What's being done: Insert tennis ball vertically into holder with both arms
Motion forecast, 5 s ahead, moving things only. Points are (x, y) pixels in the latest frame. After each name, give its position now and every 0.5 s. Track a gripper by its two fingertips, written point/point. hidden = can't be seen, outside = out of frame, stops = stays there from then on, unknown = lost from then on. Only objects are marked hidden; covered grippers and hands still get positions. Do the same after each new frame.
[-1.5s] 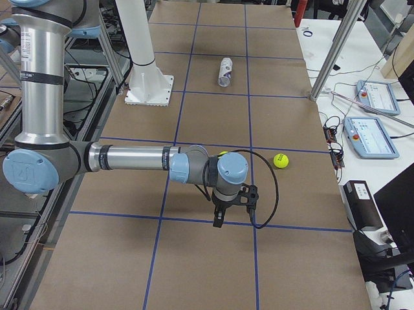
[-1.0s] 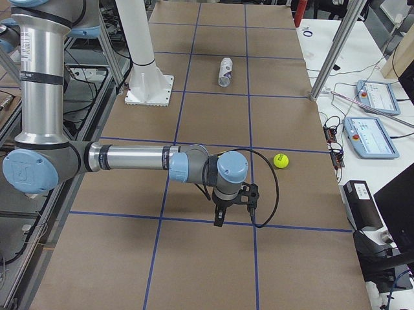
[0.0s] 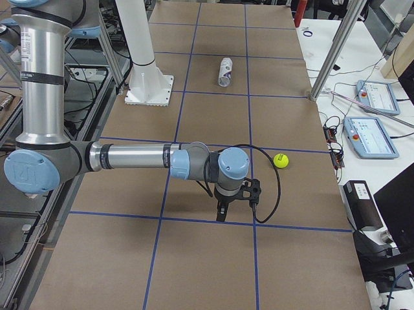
robot's left gripper: outside/(242, 1) (243, 29)/(232, 31) (232, 57)/(218, 58) (233, 69)/(219, 70) (229, 75)/(214, 75) (231, 75)/(217, 76) (229, 77)/(215, 78) (229, 78)/(215, 79) (230, 80)/(216, 80) (230, 83)/(217, 84) (230, 84)/(219, 84)

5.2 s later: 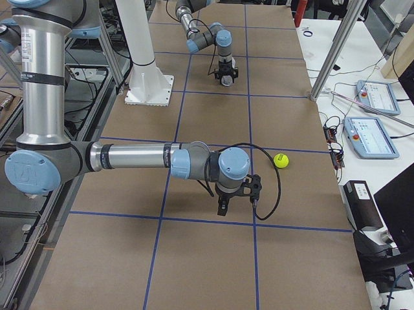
clear tennis ball can: (228, 72) (232, 72) (235, 73) (239, 73) (240, 73) (240, 73) (240, 72) (239, 74) (238, 76) stops
robot's left gripper: (232, 83)/(220, 84) (235, 73)/(223, 76) (241, 68)/(229, 72) (251, 62)/(241, 65) (248, 58)/(238, 60) (248, 58)/(238, 60) (249, 59)/(239, 62) (248, 62)/(239, 64) (249, 60)/(237, 64) (249, 56)/(237, 58) (256, 42)/(244, 46)
robot's right gripper: (225, 187)/(222, 209) (225, 184)/(222, 207) (225, 183)/(222, 206) (226, 181)/(223, 204) (226, 180)/(224, 203) (226, 180)/(224, 203) (226, 180)/(224, 203) (227, 180)/(224, 203) (227, 180)/(225, 202) (228, 179)/(226, 201) (238, 166)/(239, 189)

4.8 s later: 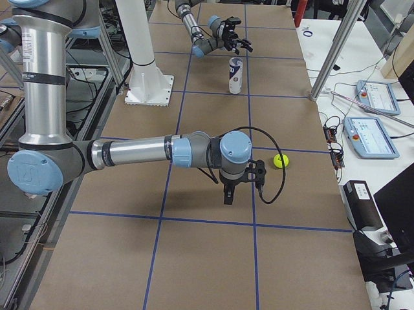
yellow tennis ball: hidden hidden (224, 158) (224, 158) (224, 158) (224, 158) (224, 158) (226, 155) (229, 150) (235, 138) (241, 126)
robot's left gripper: (253, 48)/(240, 51) (260, 38)/(249, 42) (266, 30)/(256, 35) (267, 26)/(258, 31) (267, 27)/(258, 32) (267, 27)/(258, 32) (267, 28)/(258, 32) (267, 28)/(257, 33) (262, 33)/(252, 38) (253, 44)/(243, 48) (239, 62)/(230, 65)
robot's right gripper: (233, 172)/(233, 194) (243, 157)/(242, 178) (235, 142)/(233, 158) (224, 139)/(224, 154) (225, 147)/(227, 161) (222, 149)/(225, 163) (223, 152)/(225, 166) (223, 154)/(225, 163) (229, 143)/(231, 153) (237, 130)/(238, 141) (243, 116)/(244, 127)

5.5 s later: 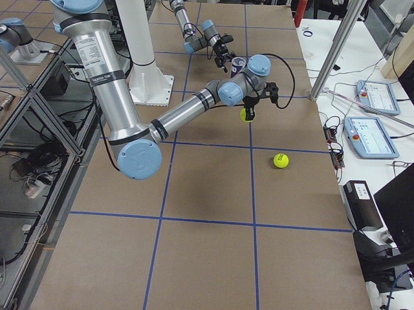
yellow tennis ball: (247, 115) (248, 112) (249, 107) (249, 101) (249, 94) (250, 87) (248, 80) (245, 72) (245, 65) (250, 60) (254, 56)
robot's left gripper: (236, 68)/(226, 73) (236, 72)/(226, 77) (236, 76)/(225, 80) (236, 77)/(226, 82) (237, 78)/(227, 83) (238, 81)/(228, 85) (239, 81)/(229, 85) (241, 83)/(231, 88) (243, 83)/(234, 88) stops
robot's right gripper: (246, 109)/(247, 120) (247, 104)/(249, 115) (248, 99)/(250, 110) (247, 94)/(249, 105) (247, 87)/(249, 98) (248, 82)/(248, 93) (246, 71)/(246, 82) (244, 65)/(244, 76) (242, 57)/(242, 68) (249, 51)/(249, 61) (252, 51)/(253, 61)

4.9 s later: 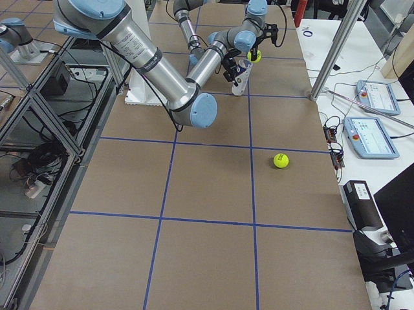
yellow tennis ball: (254, 56) (252, 56) (250, 57) (248, 57) (245, 71) (241, 86) stops
robot's right gripper: (253, 51)/(253, 60) (250, 51)/(250, 60) (249, 51)/(249, 61) (247, 52)/(247, 62) (246, 49)/(245, 63) (247, 47)/(246, 62) (262, 59)/(262, 74) (267, 91)/(270, 107) (270, 115)/(276, 130) (273, 140)/(282, 154) (280, 151)/(289, 165)

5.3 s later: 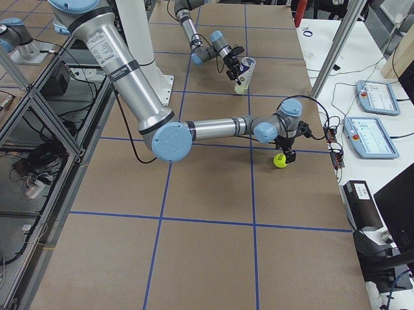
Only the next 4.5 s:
yellow tennis ball with logo: (281, 161) (281, 161) (282, 159) (284, 142) (279, 116) (270, 86) (261, 56) (255, 49) (250, 51) (246, 54)
robot's right gripper: (278, 150)/(287, 163) (276, 153)/(285, 166) (278, 156)/(286, 166) (282, 140)/(288, 150) (281, 107)/(283, 118) (272, 77)/(272, 88) (262, 45)/(261, 57) (254, 39)/(253, 51) (248, 47)/(247, 58) (247, 49)/(246, 60)

